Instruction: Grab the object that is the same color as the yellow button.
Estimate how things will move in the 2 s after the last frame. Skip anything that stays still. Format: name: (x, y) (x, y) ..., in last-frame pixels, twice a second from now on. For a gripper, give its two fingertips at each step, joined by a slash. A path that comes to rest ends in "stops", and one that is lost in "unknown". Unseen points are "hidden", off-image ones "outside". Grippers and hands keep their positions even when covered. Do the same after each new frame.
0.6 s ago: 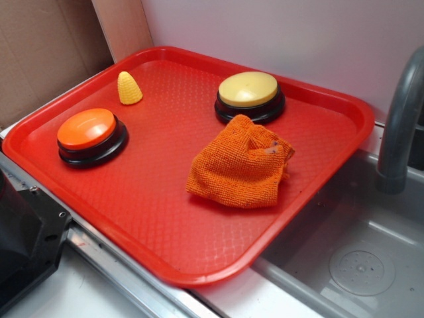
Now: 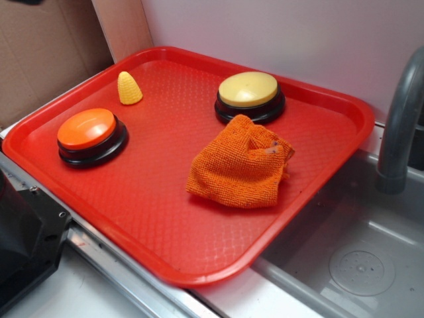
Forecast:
yellow toy corn: (129, 89) (129, 89) (129, 89) (124, 86) (119, 83)
robot's right gripper: (13, 0)/(51, 8) (84, 30)/(132, 31) (97, 61)/(142, 59) (108, 98)/(149, 98) (117, 101)/(147, 101)

